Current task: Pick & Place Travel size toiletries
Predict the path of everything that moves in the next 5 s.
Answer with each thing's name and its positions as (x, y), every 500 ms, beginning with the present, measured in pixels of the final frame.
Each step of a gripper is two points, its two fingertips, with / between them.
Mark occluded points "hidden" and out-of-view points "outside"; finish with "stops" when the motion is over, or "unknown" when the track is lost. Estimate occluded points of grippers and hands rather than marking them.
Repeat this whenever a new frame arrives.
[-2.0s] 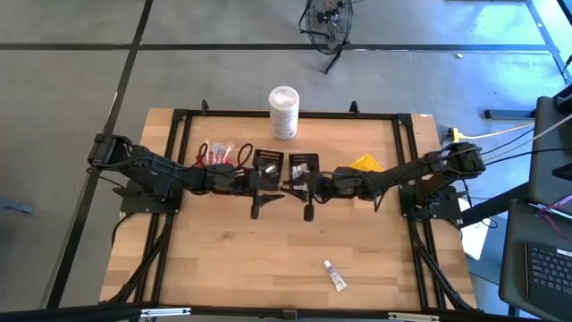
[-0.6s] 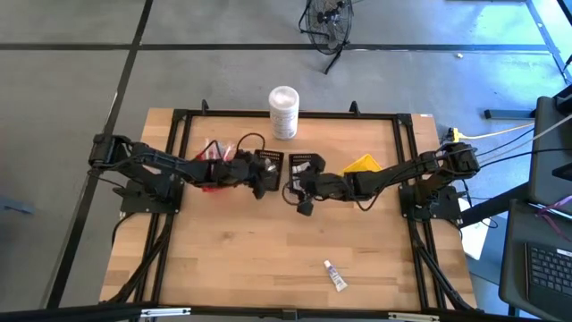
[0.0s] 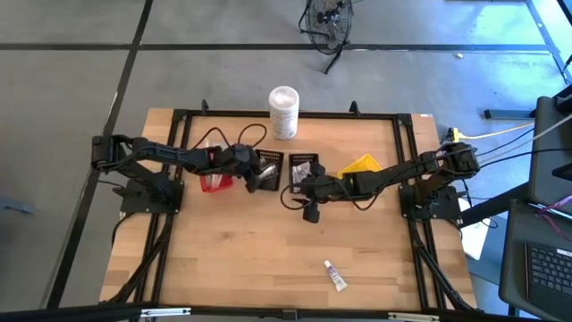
white toothpaste tube: (335, 276) (335, 276) (335, 276) (335, 276) (335, 275) (334, 273) (333, 271) (322, 235) (308, 190) (305, 178) (305, 176)
robot's right gripper: (292, 199)/(295, 187) (293, 209)/(294, 198) (311, 250)/(310, 240) (328, 266)/(331, 258) (334, 273)/(338, 267) (329, 278)/(334, 272) (329, 275)/(331, 273) (314, 259)/(315, 257) (303, 199)/(304, 197) (307, 169)/(309, 166) (306, 170)/(310, 163)

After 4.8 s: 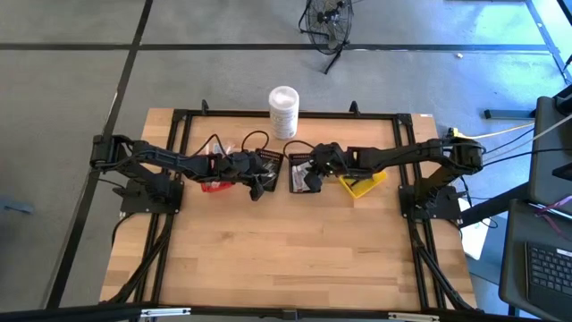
robot's left gripper: (269, 173)/(271, 178) (268, 169)/(270, 175) (253, 165)/(253, 165) (232, 164)/(232, 164) (225, 168)/(225, 168) stops
robot's right gripper: (306, 169)/(310, 164) (307, 173)/(311, 165) (322, 163)/(322, 162) (339, 171)/(339, 171) (354, 173)/(354, 173) (360, 176)/(360, 176) (360, 179)/(360, 179) (357, 180)/(357, 180) (363, 181)/(363, 181) (368, 171)/(368, 171) (369, 173)/(369, 173)

